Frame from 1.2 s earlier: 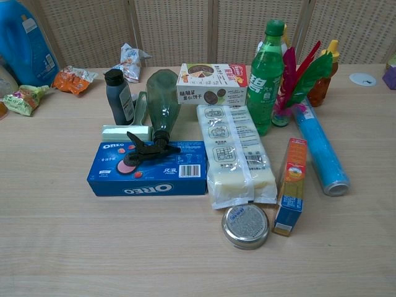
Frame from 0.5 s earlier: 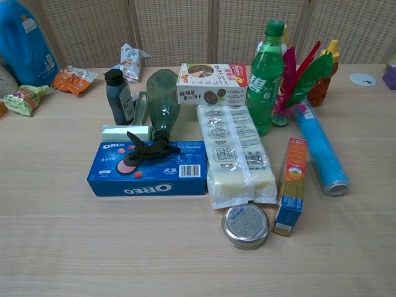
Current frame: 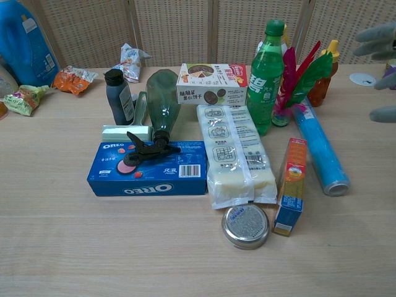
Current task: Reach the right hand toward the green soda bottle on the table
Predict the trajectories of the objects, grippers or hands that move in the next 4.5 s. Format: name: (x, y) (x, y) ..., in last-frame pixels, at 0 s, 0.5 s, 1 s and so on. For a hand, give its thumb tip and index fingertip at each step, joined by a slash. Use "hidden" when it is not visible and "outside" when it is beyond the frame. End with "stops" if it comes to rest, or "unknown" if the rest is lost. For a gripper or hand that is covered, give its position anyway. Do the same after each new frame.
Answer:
green soda bottle: (264, 82) (264, 82) (264, 82) (264, 82) (264, 82) (265, 85) (268, 88) (281, 87) (302, 67) (310, 15)
right five-fingered robot hand: (371, 115)/(356, 38) (324, 96)/(319, 36) (295, 81)/(300, 35) (278, 72)/(287, 30) (264, 66)/(276, 24) (259, 62)/(270, 25) (260, 58)/(271, 29) (274, 48)/(293, 24) (288, 14)/(308, 0) outside

